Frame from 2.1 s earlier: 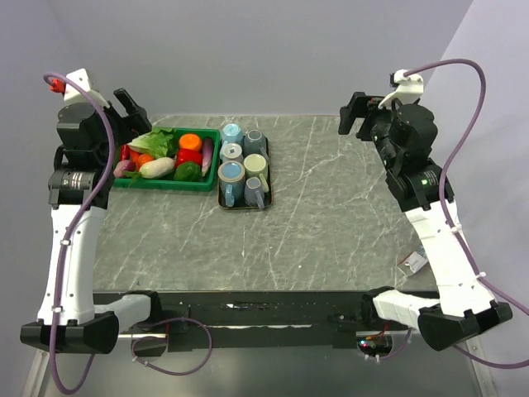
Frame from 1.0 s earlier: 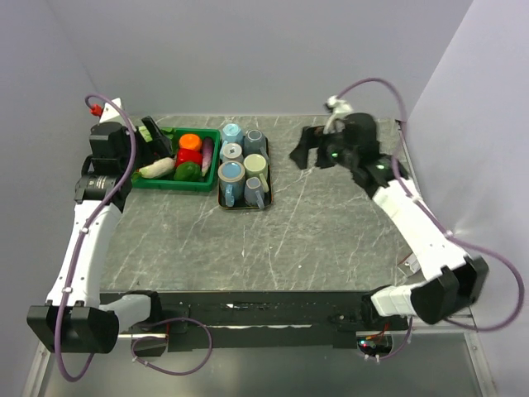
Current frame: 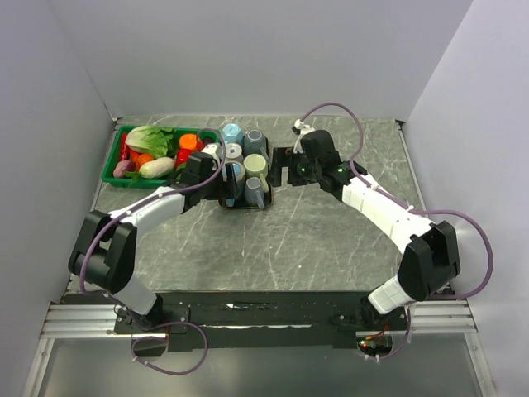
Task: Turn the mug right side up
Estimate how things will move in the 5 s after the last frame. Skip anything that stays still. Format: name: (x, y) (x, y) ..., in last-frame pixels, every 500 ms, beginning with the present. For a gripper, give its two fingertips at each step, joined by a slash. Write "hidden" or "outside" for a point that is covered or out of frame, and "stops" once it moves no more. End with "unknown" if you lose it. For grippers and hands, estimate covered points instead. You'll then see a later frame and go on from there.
blue butterfly mug: (231, 181) (231, 181) (231, 181) (231, 181) (229, 170) (236, 137) (249, 115) (260, 108) (261, 105) (260, 102) (261, 106)
robot's left gripper: (217, 192)/(238, 190) (222, 188)/(237, 188) (227, 188)/(232, 188) (226, 189)/(232, 189) (219, 183)/(225, 183) (225, 142)/(231, 141) (240, 128)/(244, 126) (250, 126)/(253, 123) (251, 124)/(254, 121) (250, 121)/(253, 118) (245, 131)/(260, 122)
robot's right gripper: (267, 179)/(292, 177) (273, 179)/(298, 178) (275, 179)/(301, 179) (275, 180)/(300, 180) (268, 183)/(291, 183) (261, 166)/(275, 174) (256, 145)/(259, 155) (259, 129)/(255, 141) (260, 124)/(253, 134) (253, 127)/(252, 130) (254, 131)/(254, 133)

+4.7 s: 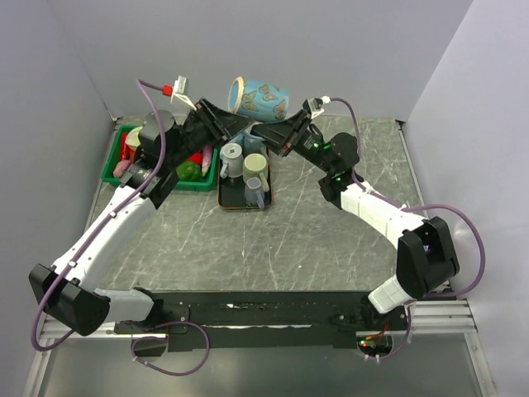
blue butterfly mug: (260, 102) (264, 110) (289, 113) (301, 123) (295, 136) (294, 140) (295, 142) stops
robot's left gripper: (249, 122)/(253, 118) (238, 133)/(256, 124) (219, 138)/(244, 130) (216, 141)/(242, 133) (213, 142)/(238, 134) (210, 142)/(236, 133) (210, 147)/(235, 138) (210, 152)/(235, 143) (214, 178)/(240, 168) (235, 186)/(259, 176) (246, 192)/(270, 183)
robot's right gripper: (252, 127)/(251, 130) (267, 125)/(268, 127) (300, 121)/(305, 122) (300, 138)/(306, 138) (292, 143)/(297, 144) (294, 152)/(299, 153) (295, 155)/(300, 155) (285, 149)/(309, 154) (297, 128)/(323, 135) (313, 167)/(339, 178) (313, 171)/(338, 183)

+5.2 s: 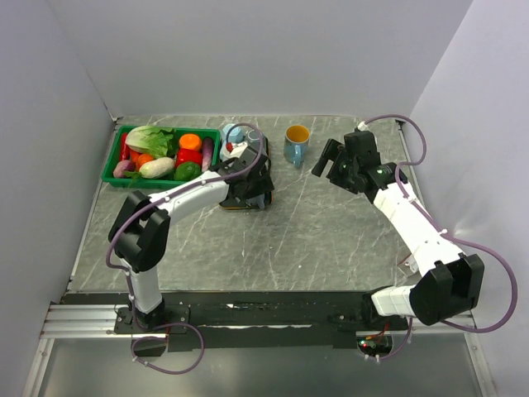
small grey-blue mug: (255, 192) (255, 192) (254, 191) (253, 188) (264, 158) (288, 113) (288, 110) (284, 110) (283, 110) (288, 102) (323, 101)
robot's left gripper: (249, 195)/(269, 188) (249, 200)/(261, 196) (252, 197)/(254, 196) (248, 194)/(249, 193) (259, 167)/(261, 167) (285, 125)/(286, 125) (286, 124)/(287, 123) (282, 127)/(282, 126) (281, 126)/(282, 126) (272, 131)/(290, 127) (245, 145)/(272, 138)
robot's right gripper: (314, 171)/(339, 183) (319, 174)/(343, 187) (321, 174)/(344, 186) (315, 176)/(337, 189) (298, 165)/(314, 175) (280, 150)/(283, 155) (286, 137)/(285, 140) (288, 126)/(286, 128) (285, 128)/(285, 128) (285, 126)/(286, 127) (324, 115)/(327, 116)

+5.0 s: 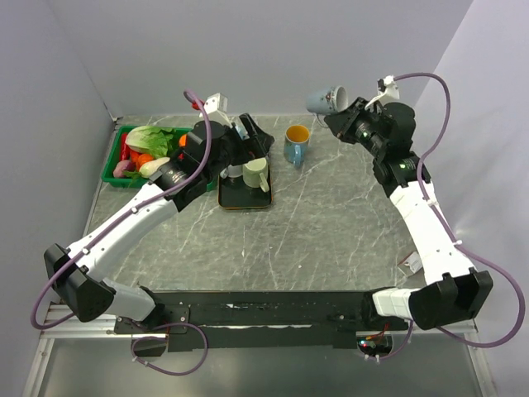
small grey-blue mug: (326, 102) (333, 134) (331, 145) (326, 150) (325, 151) stops
robot's left gripper: (245, 145)/(272, 138) (243, 147)/(270, 140) (240, 153)/(268, 147) (240, 154)/(268, 148) (240, 153)/(267, 147) (238, 151)/(266, 145) (237, 153)/(265, 147) (241, 162)/(268, 156) (252, 174)/(274, 166) (252, 177)/(268, 171) (255, 182)/(264, 179)
robot's right gripper: (326, 117)/(329, 118) (334, 147)/(337, 148) (331, 153)/(334, 154) (325, 158)/(328, 158) (323, 158)/(326, 158) (323, 160)/(327, 160) (317, 164)/(333, 162) (318, 153)/(344, 153) (326, 154)/(354, 160) (327, 158)/(355, 165) (327, 159)/(355, 167)

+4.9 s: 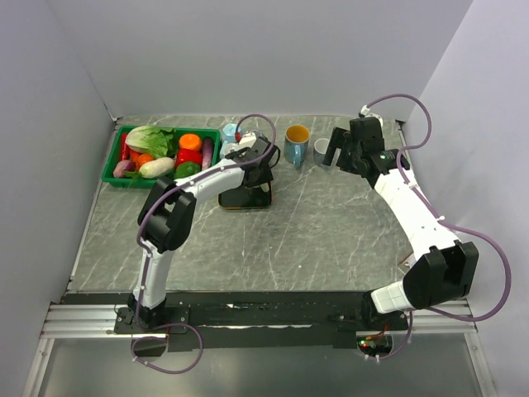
light green mug: (255, 170) (255, 170) (255, 170) (255, 170) (256, 170) (264, 147) (274, 116) (280, 104) (280, 105) (277, 107) (288, 107)
robot's left gripper: (253, 182)/(265, 178) (255, 184)/(261, 182) (251, 188)/(258, 186) (251, 186)/(255, 186) (249, 188)/(253, 187) (260, 164)/(264, 163) (275, 133)/(277, 132) (278, 125)/(280, 124) (279, 128)/(280, 128) (277, 128)/(278, 128) (264, 125)/(283, 127)
robot's right gripper: (327, 159)/(354, 167) (327, 161)/(354, 169) (327, 161)/(353, 169) (326, 161)/(352, 169) (316, 162)/(342, 170) (289, 166)/(302, 173) (283, 154)/(282, 149) (281, 144)/(279, 141) (279, 138)/(277, 135) (275, 135)/(274, 135) (276, 133)/(276, 133)

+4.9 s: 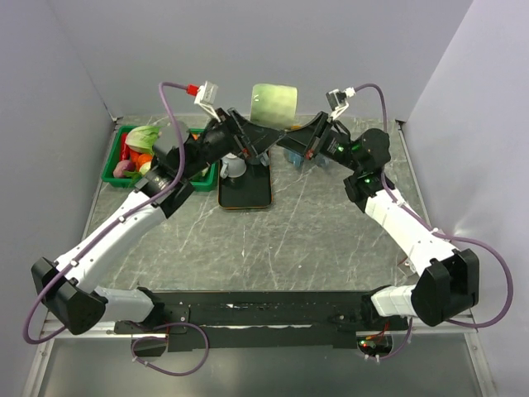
light green mug: (274, 108) (325, 104) (346, 129) (354, 151) (353, 154) (351, 155) (349, 156) stops
robot's left gripper: (268, 128)/(283, 130) (242, 132)/(269, 135) (235, 137)/(263, 139) (235, 141)/(263, 144) (236, 146)/(265, 148) (235, 143)/(264, 145) (230, 145)/(259, 146) (215, 150)/(244, 148) (215, 162)/(241, 167) (213, 165)/(234, 169) (219, 165)/(233, 168)
robot's right gripper: (273, 135)/(273, 135) (318, 124)/(320, 124) (354, 158)/(358, 160) (350, 164)/(354, 165) (348, 170)/(352, 171) (346, 169)/(349, 170) (341, 162)/(355, 167) (339, 145)/(364, 155) (335, 145)/(357, 156) (336, 146)/(356, 156) (335, 150)/(355, 161)

